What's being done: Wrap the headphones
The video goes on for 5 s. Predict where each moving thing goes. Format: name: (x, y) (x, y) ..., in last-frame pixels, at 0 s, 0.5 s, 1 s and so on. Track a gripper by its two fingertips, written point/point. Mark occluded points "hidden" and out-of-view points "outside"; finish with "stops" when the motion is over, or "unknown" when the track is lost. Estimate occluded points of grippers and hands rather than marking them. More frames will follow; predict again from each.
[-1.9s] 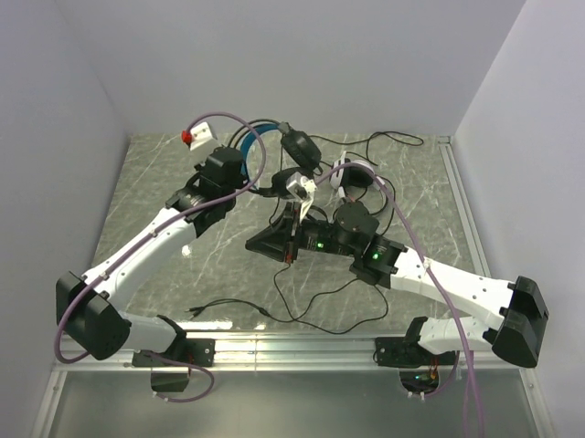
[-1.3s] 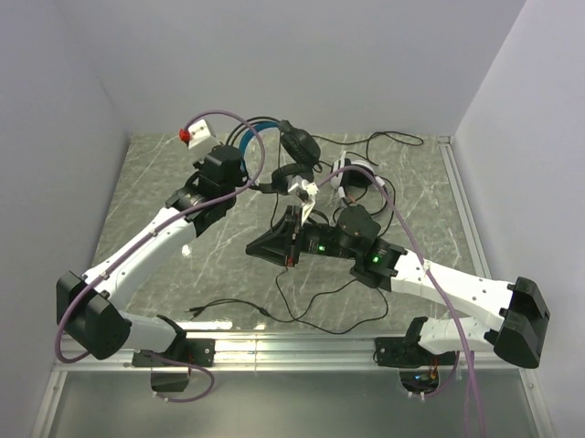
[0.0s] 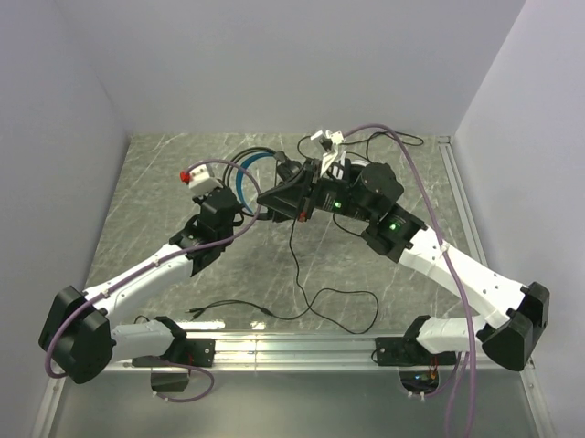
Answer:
black and blue headphones: (267, 183) (274, 195) (281, 207) (282, 224) (285, 230) (279, 223) (274, 217) (253, 208) (246, 214) (259, 229) (272, 245)
black headphone cable: (303, 296) (318, 281) (327, 270) (328, 272) (330, 275) (330, 278) (329, 281) (326, 289) (321, 292) (319, 294) (316, 296)
left gripper: (226, 193)/(232, 196) (230, 202)/(236, 205) (230, 207)/(237, 212) (233, 218)/(239, 224) (237, 215)/(240, 223) (235, 207)/(236, 215) (234, 199)/(231, 207) (229, 181)/(225, 189) (231, 184)/(227, 191) (237, 202)/(234, 209) (243, 220)/(240, 227)
right gripper: (257, 198)/(258, 203) (268, 173)/(269, 177) (281, 152)/(282, 156) (295, 149)/(296, 153) (304, 158)/(305, 161) (306, 168)/(307, 172) (307, 178)/(308, 182) (285, 200)/(286, 204) (275, 209)/(276, 212) (280, 217)/(282, 221) (287, 226)/(289, 231)

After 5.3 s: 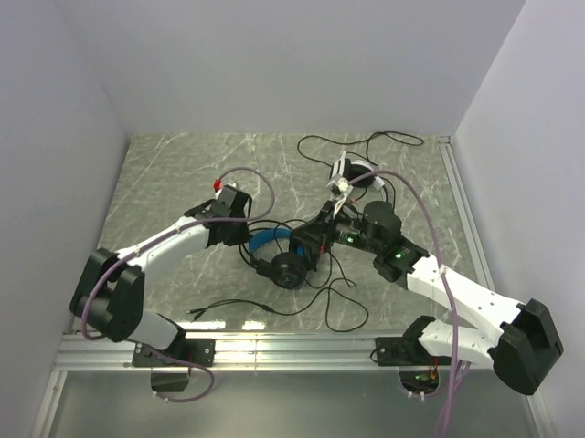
black and blue headphones: (282, 255) (281, 256) (280, 257) (279, 257) (279, 257) (281, 252) (282, 244) (281, 238) (279, 231) (279, 233) (280, 241)
black headphone cable: (314, 297) (315, 298) (315, 298) (315, 298) (315, 298) (315, 298) (315, 297) (310, 303) (306, 308) stops
left gripper: (248, 233)/(244, 240) (245, 233)/(241, 241) (242, 234)/(239, 242) (240, 234)/(236, 244) (243, 240)/(238, 252) (246, 240)/(241, 249) (245, 236)/(239, 242) (243, 229)/(237, 234) (242, 224)/(236, 228) (244, 223)/(237, 227) (244, 229)/(238, 233)
right gripper: (292, 233)/(293, 237) (291, 236)/(293, 241) (291, 239)/(293, 244) (291, 243)/(293, 247) (291, 243)/(292, 247) (292, 244)/(294, 249) (299, 257)/(311, 267) (303, 245)/(317, 268) (289, 203)/(298, 237) (287, 208)/(301, 237) (292, 223)/(309, 245)

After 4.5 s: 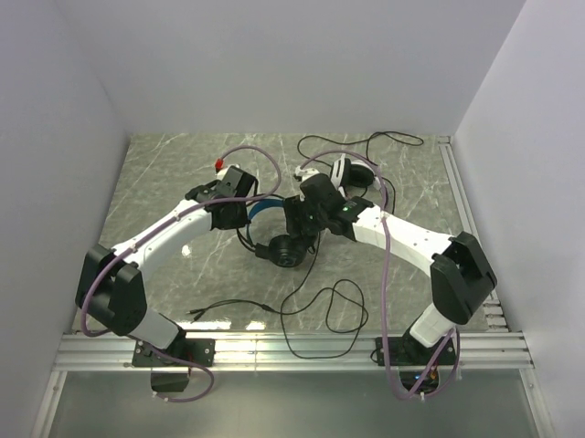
black and blue headphones: (279, 233) (281, 242) (281, 246) (282, 249) (285, 251) (286, 242) (282, 225) (280, 213) (281, 209) (284, 205) (286, 189)
left gripper: (244, 223)/(238, 227) (244, 229)/(238, 234) (245, 231)/(238, 236) (246, 235)/(239, 240) (249, 242)/(242, 246) (248, 239)/(243, 244) (240, 224)/(236, 231) (236, 213)/(232, 220) (238, 208)/(234, 215) (241, 204)/(237, 211) (245, 193)/(240, 200)
right gripper: (287, 208)/(302, 237) (292, 224)/(310, 245) (292, 226)/(310, 247) (292, 228)/(311, 249) (293, 228)/(314, 250) (312, 219)/(328, 238) (324, 219)/(337, 234) (319, 220)/(329, 236) (311, 216)/(316, 231) (300, 221)/(303, 230) (277, 241)/(278, 246)

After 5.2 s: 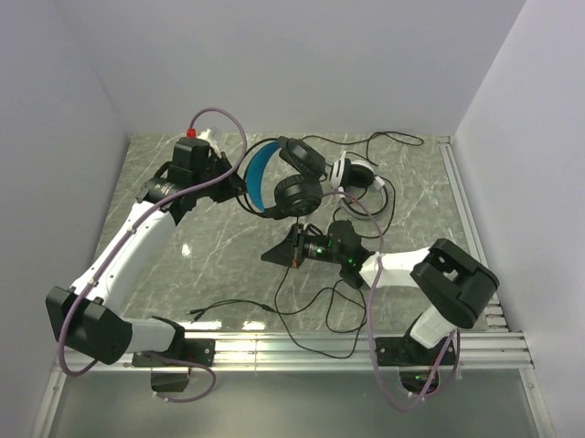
black and blue headphones: (285, 178) (279, 153) (275, 153) (282, 168) (285, 181) (288, 186) (290, 188) (296, 200) (299, 215) (298, 230) (295, 243)
black headphone cable: (301, 309) (293, 301) (292, 301) (301, 291) (313, 282) (316, 280) (316, 276) (318, 260) (310, 249) (306, 263) (303, 277)
left gripper: (245, 186)/(240, 193) (240, 168)/(236, 174) (237, 169)/(232, 175) (243, 182)/(238, 188) (250, 195)/(245, 201) (251, 197)/(246, 203) (252, 199)/(248, 205) (257, 208)/(251, 214) (258, 218)/(252, 223) (256, 222)/(251, 229) (253, 226)/(249, 233)
right gripper: (261, 255)/(261, 259) (255, 277)/(256, 281) (260, 282)/(261, 286) (252, 252)/(253, 256) (256, 211)/(257, 215) (259, 198)/(260, 202) (261, 180)/(262, 184) (270, 145)/(271, 150) (295, 128)/(295, 132) (303, 148)/(304, 151) (311, 169)/(312, 173)

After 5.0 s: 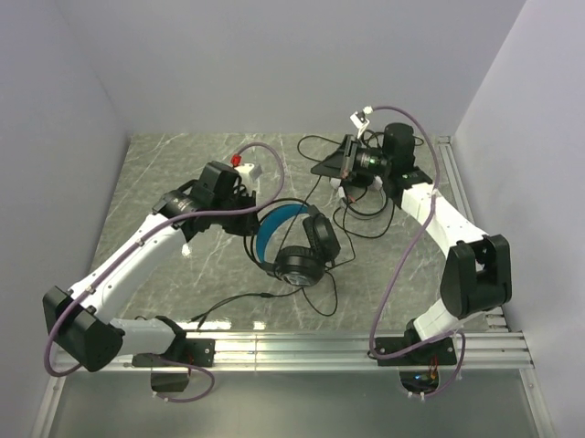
black and blue headphones: (296, 244) (286, 230) (278, 215) (279, 188) (278, 165) (277, 153) (275, 150) (274, 157) (276, 170) (277, 177) (279, 180)
black headphone cable: (303, 277) (305, 276) (308, 274) (302, 275) (295, 275) (287, 273) (279, 270) (277, 272) (279, 276) (283, 272) (289, 260)
left gripper: (254, 226)/(250, 234) (250, 217)/(246, 224) (247, 207)/(243, 214) (245, 188)/(241, 196) (242, 173)/(238, 180) (238, 165)/(234, 172) (237, 163)/(233, 169) (235, 170)/(231, 177) (238, 183)/(234, 189) (241, 191)/(236, 196) (243, 194)/(238, 199)
right gripper: (311, 169)/(312, 172) (315, 176)/(316, 180) (317, 185)/(318, 188) (293, 212)/(294, 216) (272, 241)/(273, 244) (262, 267)/(263, 271) (256, 288)/(257, 293) (250, 288)/(251, 293) (246, 267)/(247, 272) (249, 241)/(250, 246) (258, 212)/(259, 217)

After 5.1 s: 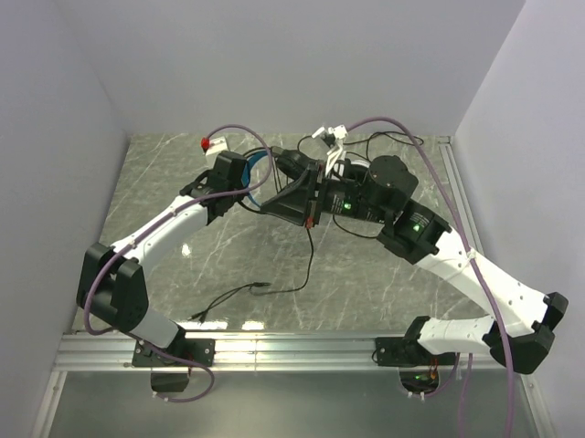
black and blue headphones: (279, 181) (287, 192) (297, 210) (285, 212) (279, 217) (284, 224) (288, 228) (288, 227) (281, 217) (278, 203) (278, 188)
black headphone cable: (291, 257) (292, 247) (289, 236) (293, 237) (297, 241) (297, 247) (298, 253) (303, 259) (307, 259) (306, 261) (301, 264)
left gripper: (243, 194)/(239, 200) (249, 203)/(244, 208) (256, 215)/(251, 221) (248, 221)/(241, 226) (239, 222)/(233, 225) (240, 216)/(235, 222) (245, 213)/(240, 220) (253, 216)/(248, 223) (251, 210)/(246, 218) (246, 200)/(242, 208) (242, 189)/(239, 196)
right gripper: (260, 206)/(261, 211) (276, 176)/(277, 181) (297, 148)/(298, 153) (309, 148)/(310, 152) (322, 155)/(323, 159) (326, 161)/(327, 164) (328, 167)/(330, 171) (331, 173)/(332, 176) (333, 181)/(334, 184) (320, 190)/(321, 194) (301, 202)/(302, 206)

